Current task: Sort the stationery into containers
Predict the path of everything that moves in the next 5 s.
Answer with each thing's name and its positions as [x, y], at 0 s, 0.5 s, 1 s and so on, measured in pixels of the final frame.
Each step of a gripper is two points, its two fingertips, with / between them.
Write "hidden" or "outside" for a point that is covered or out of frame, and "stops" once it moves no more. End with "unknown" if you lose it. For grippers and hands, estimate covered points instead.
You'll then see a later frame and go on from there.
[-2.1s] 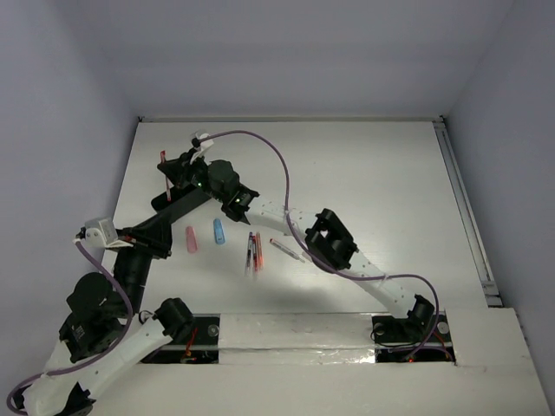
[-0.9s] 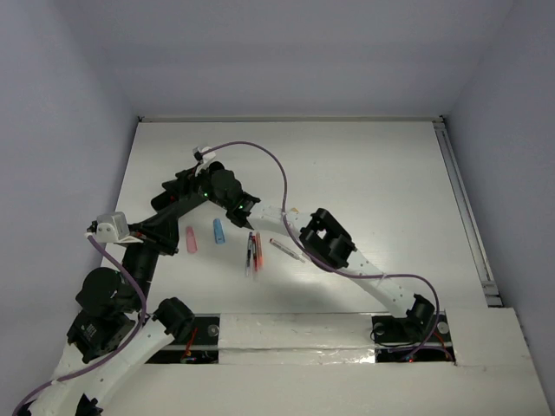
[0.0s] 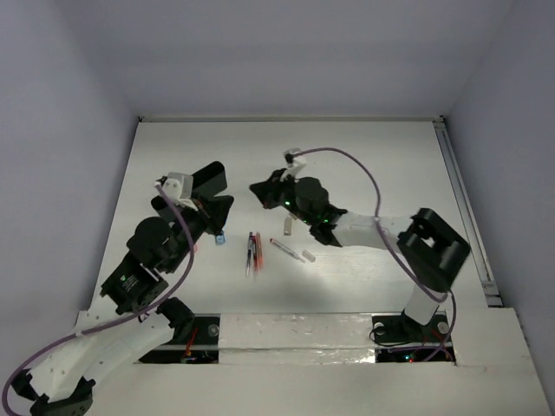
white pen with red end: [287, 250] [287, 250] [287, 250] hidden hidden hidden [288, 260] [289, 265] [288, 259] hidden [277, 221]
robot's left gripper: [232, 196]/[234, 196] [289, 234]/[290, 236] [296, 239]/[302, 248] [287, 242]/[294, 253] [284, 242]/[292, 255] [286, 245]/[292, 256] [289, 256]/[295, 265] [292, 263]/[294, 266] [297, 247]/[299, 249] [284, 217]/[287, 219] [277, 216]/[280, 218]
robot's right gripper: [250, 185]/[250, 185] [315, 227]/[315, 227] [352, 226]/[352, 226] [349, 238]/[349, 238] [343, 241]/[343, 241] [340, 241]/[340, 241] [338, 245]/[338, 245] [341, 243]/[341, 243] [340, 247]/[340, 247] [319, 262]/[319, 262] [311, 247]/[311, 247]

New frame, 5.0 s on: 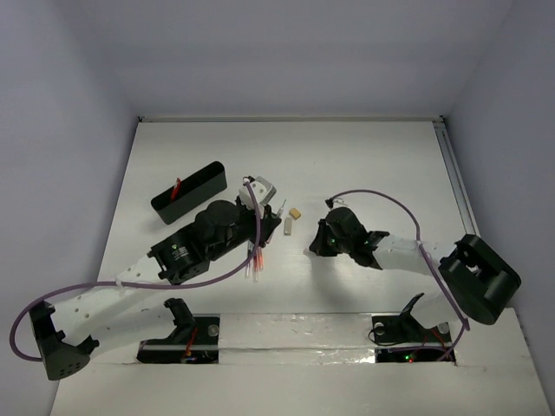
clear pen cap: [310, 254] hidden [310, 254] [310, 246] hidden hidden hidden hidden hidden hidden [292, 170]
robot's right gripper: [311, 247]/[311, 247] [306, 255]/[306, 255] [312, 261]/[312, 261] [314, 246]/[314, 246] [312, 235]/[320, 235] [304, 237]/[315, 237] [304, 234]/[311, 234] [305, 236]/[312, 234] [309, 233]/[309, 233] [307, 215]/[308, 215] [294, 165]/[295, 165]

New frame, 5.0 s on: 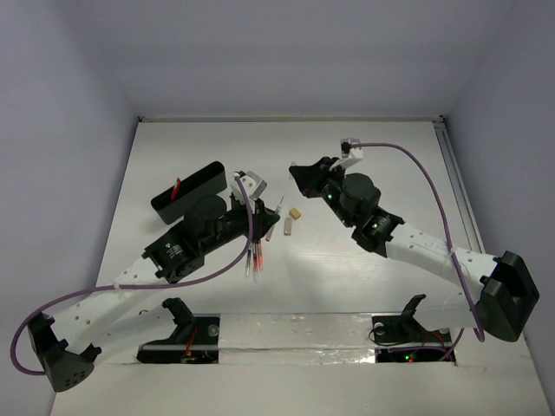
white pen with red end: [275, 218] [268, 210] [268, 210] [267, 209] [266, 208] [264, 206] [263, 206] [262, 206] [261, 207] [260, 208] [259, 210]
clear pen cap: [292, 170] [285, 166] [277, 172] [274, 176] [270, 180] [267, 183] [266, 182] [265, 183] [264, 185] [263, 187] [262, 190]
robot's left gripper: [276, 213]/[279, 215] [268, 205]/[271, 207] [268, 205]/[271, 207] [267, 204]/[270, 206] [266, 203]/[269, 204] [264, 201]/[267, 202] [262, 200]/[265, 202] [262, 201]/[265, 202] [260, 200]/[263, 202] [259, 201]/[262, 203] [257, 206]/[260, 207]
robot's right gripper: [294, 165]/[295, 165] [288, 161]/[288, 161] [279, 167]/[280, 167] [273, 172]/[274, 172] [270, 175]/[271, 175] [268, 177]/[269, 177] [268, 177]/[269, 177] [264, 180]/[265, 180] [263, 181]/[264, 180] [262, 183]/[263, 182] [260, 189]/[261, 189]

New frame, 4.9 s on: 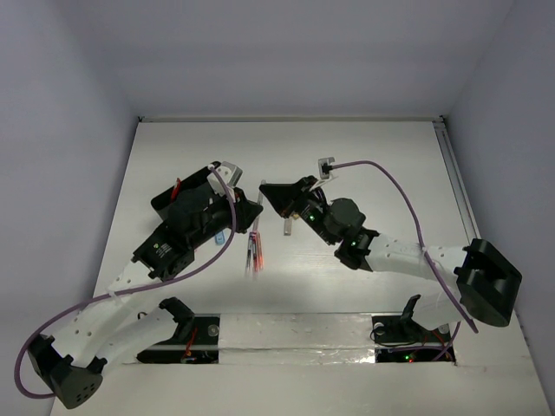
white pen with red end: [259, 210] [256, 213] [253, 216] [248, 216] [244, 212] [236, 213] [225, 207] [201, 200] [195, 208] [201, 218] [201, 218]
clear pen cap: [263, 189] [260, 192] [256, 195] [251, 195] [247, 191] [238, 189] [228, 183] hidden hidden hidden hidden
robot's left gripper: [258, 203]/[261, 205] [257, 209]/[260, 210] [254, 210]/[257, 211] [247, 210]/[250, 211] [244, 203]/[248, 204] [227, 196]/[251, 201] [206, 196]/[240, 202] [164, 197]/[200, 195] [160, 203]/[196, 200] [161, 200]/[197, 197] [192, 196]/[198, 194]
robot's right gripper: [261, 186]/[262, 186] [261, 193]/[262, 193] [257, 194]/[258, 194] [251, 193]/[251, 193] [246, 186]/[247, 186] [239, 187]/[240, 187] [230, 177]/[231, 177] [194, 162]/[195, 162] [174, 158]/[175, 158] [193, 190]/[194, 190] [215, 206]/[216, 206]

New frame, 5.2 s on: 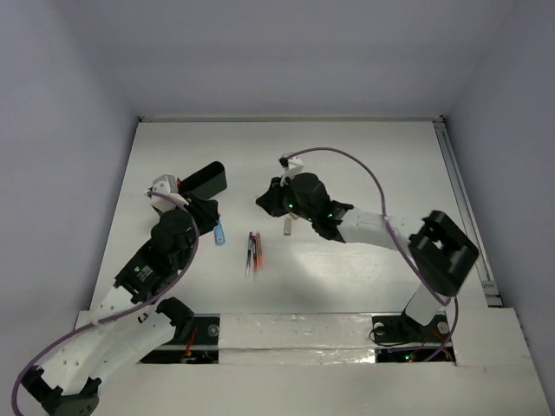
white pen with red end: [201, 218] hidden [201, 218] hidden hidden hidden hidden hidden [203, 213] [205, 208] [212, 214]
clear pen cap: hidden [287, 218] [287, 224] [288, 228] [293, 229] [297, 228] [296, 229] [296, 230] [299, 230] [309, 227] [306, 229]
robot's left gripper: [210, 203]/[215, 200] [206, 220]/[217, 205] [206, 225]/[213, 207] [204, 228]/[210, 211] [207, 224]/[209, 216] [211, 229]/[212, 227] [203, 240]/[209, 222] [199, 232]/[204, 213] [203, 216]/[205, 206] [203, 214]/[204, 211] [208, 224]/[209, 221]
robot's right gripper: [257, 201]/[258, 201] [287, 215]/[288, 215] [286, 222]/[287, 221] [286, 224]/[287, 223] [292, 226]/[293, 225] [294, 226]/[295, 225] [294, 227]/[295, 226] [293, 228]/[294, 227] [297, 227]/[297, 226] [308, 224]/[309, 223] [304, 226]/[305, 225]

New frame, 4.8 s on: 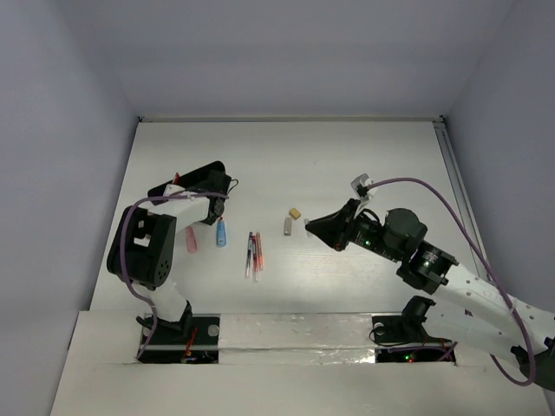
white pen with red end: [206, 211] [219, 219] [225, 205] [260, 211] [272, 216] [272, 215] [271, 214] [269, 213] [267, 211] [264, 207] [262, 205]
clear pen cap: [308, 228] [304, 229] [295, 223] [278, 188] [276, 174] [277, 171] [274, 174] [272, 178] [270, 180] stops
blue correction tape: [221, 234] [220, 246] stops
robot's left gripper: [206, 217]/[207, 214] [216, 229]/[218, 225] [219, 206]/[221, 204] [260, 210]/[263, 211] [270, 218]/[272, 220] [269, 217]/[271, 218] [267, 215]/[269, 217] [266, 215]/[268, 216] [263, 212]/[265, 214] [262, 209]/[264, 210] [258, 206]/[261, 207]
robot's right gripper: [306, 225]/[307, 224] [302, 226]/[303, 225] [297, 219]/[298, 219] [275, 184]/[276, 183] [278, 168]/[279, 168] [277, 167]/[278, 167] [275, 172]/[276, 172] [273, 175]/[274, 174] [269, 177]/[270, 177] [264, 179]/[264, 179] [265, 178]/[265, 178]

